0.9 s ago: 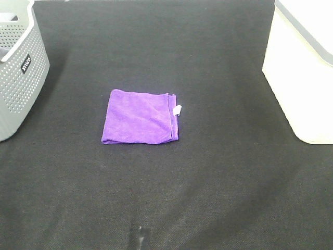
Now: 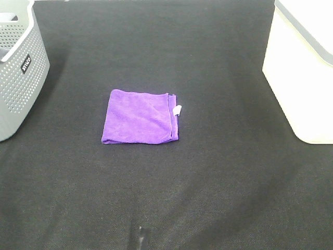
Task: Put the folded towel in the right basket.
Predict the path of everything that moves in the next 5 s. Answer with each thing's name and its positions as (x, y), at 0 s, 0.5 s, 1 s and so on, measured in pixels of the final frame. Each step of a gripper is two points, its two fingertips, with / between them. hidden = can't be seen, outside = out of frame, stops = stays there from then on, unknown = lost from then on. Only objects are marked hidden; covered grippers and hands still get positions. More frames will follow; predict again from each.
black robot gripper: outside outside outside outside outside outside outside outside (151, 79)/(193, 96) (145, 101)/(181, 117) (138, 101)/(171, 114)

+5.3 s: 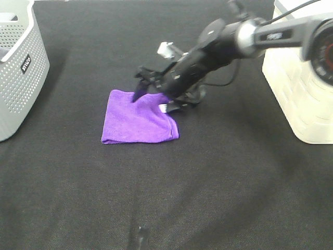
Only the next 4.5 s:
folded purple towel: (139, 118) (138, 116) (190, 17) (270, 21) (329, 25) hidden hidden hidden hidden hidden
black robot gripper: (133, 102)/(164, 112) (134, 120)/(139, 118) outside outside outside outside outside outside outside outside

